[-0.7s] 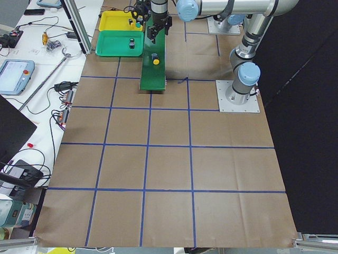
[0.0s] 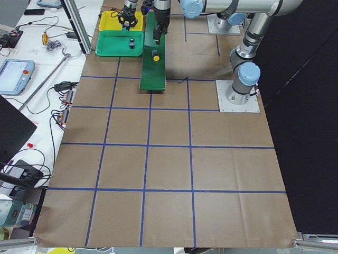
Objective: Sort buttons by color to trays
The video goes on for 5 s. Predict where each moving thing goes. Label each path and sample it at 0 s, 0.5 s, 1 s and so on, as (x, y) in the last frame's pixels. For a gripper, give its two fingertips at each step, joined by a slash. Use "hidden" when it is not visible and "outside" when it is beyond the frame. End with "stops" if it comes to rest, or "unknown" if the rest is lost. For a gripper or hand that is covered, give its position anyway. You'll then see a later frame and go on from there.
green push button: (126, 28) (122, 36) (120, 41) stops
yellow push button: (155, 56) (156, 49) (156, 44) (156, 39) (156, 34) (155, 30) (151, 25) (138, 22) (126, 19) (120, 21) (119, 24)
robot's right gripper: (124, 37)/(116, 34) (129, 29)/(117, 26) (148, 17)/(135, 18) (157, 23)/(145, 24) (162, 32)/(150, 33) (160, 32)/(152, 33) (155, 27)/(150, 27) (139, 19)/(134, 18) (125, 21)/(120, 21) (123, 19)/(114, 17) (131, 9)/(120, 6)

